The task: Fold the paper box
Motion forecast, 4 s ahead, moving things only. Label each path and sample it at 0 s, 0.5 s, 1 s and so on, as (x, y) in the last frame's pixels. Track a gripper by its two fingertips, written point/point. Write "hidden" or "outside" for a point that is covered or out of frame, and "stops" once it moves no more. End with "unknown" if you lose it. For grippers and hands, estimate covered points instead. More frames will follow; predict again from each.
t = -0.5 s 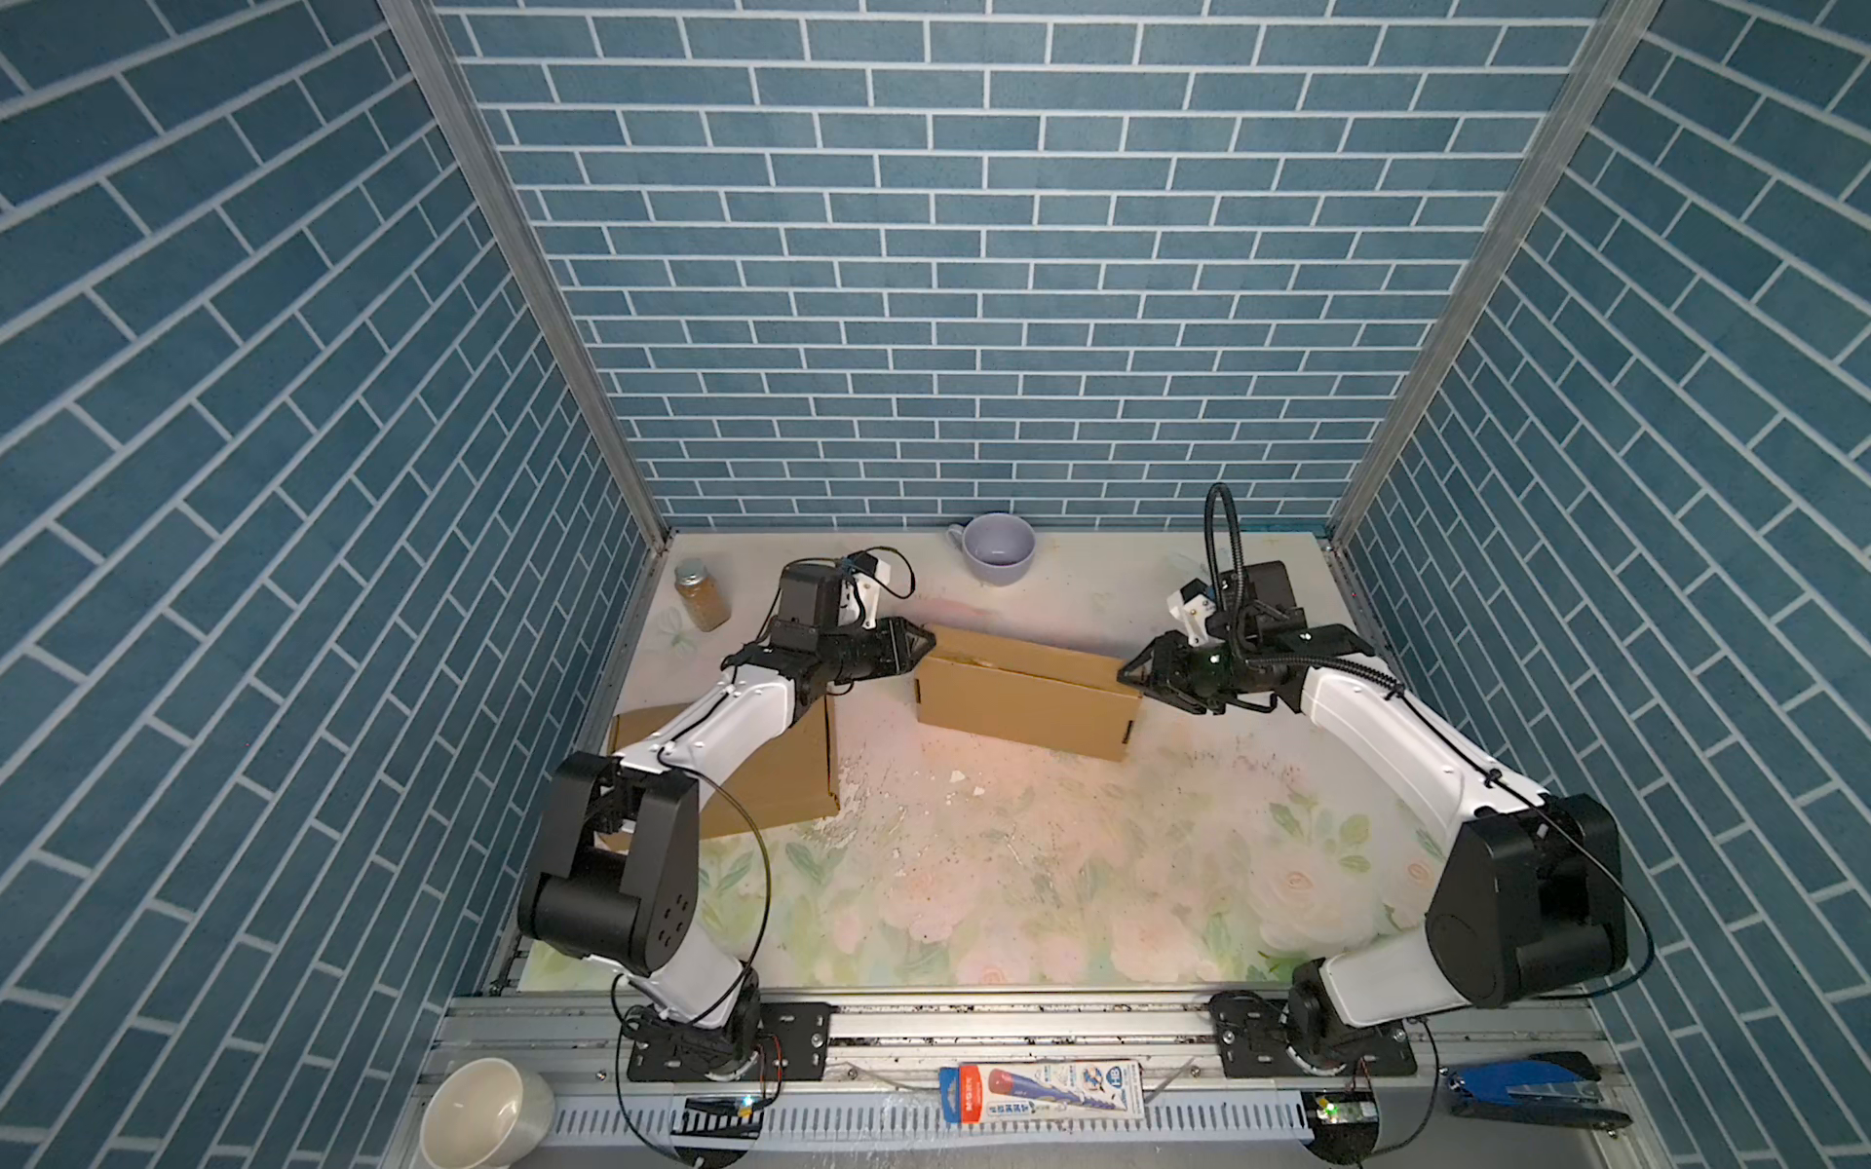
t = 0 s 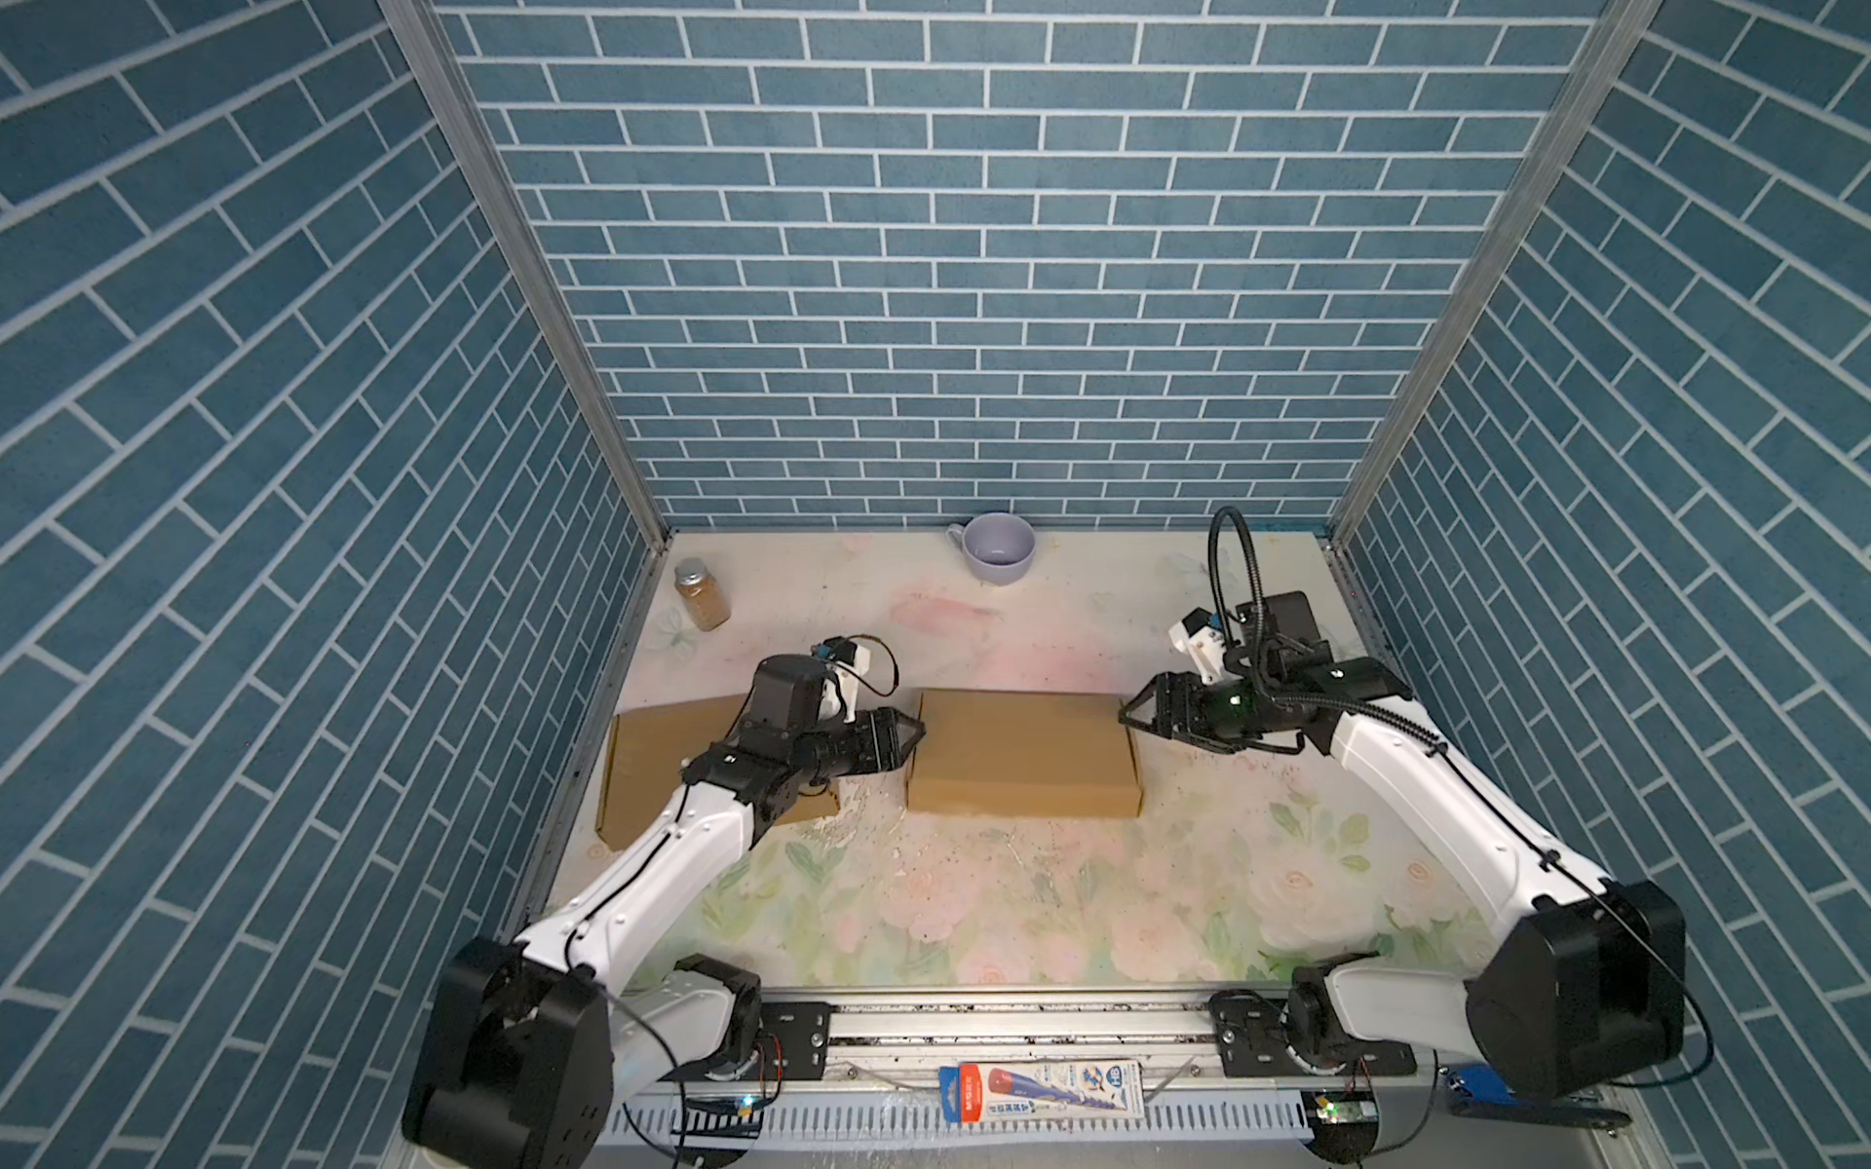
robot's left gripper: (889, 733)/(924, 729) (898, 772)/(937, 767) (919, 719)/(956, 712) (841, 661)/(907, 668) (735, 698)/(811, 699) (746, 687)/(816, 694) (715, 694)/(786, 687) stops
robot's right gripper: (1123, 715)/(1161, 728) (1108, 758)/(1147, 779) (1094, 695)/(1128, 719) (1184, 653)/(1236, 674) (1274, 686)/(1337, 706) (1256, 693)/(1318, 704) stops

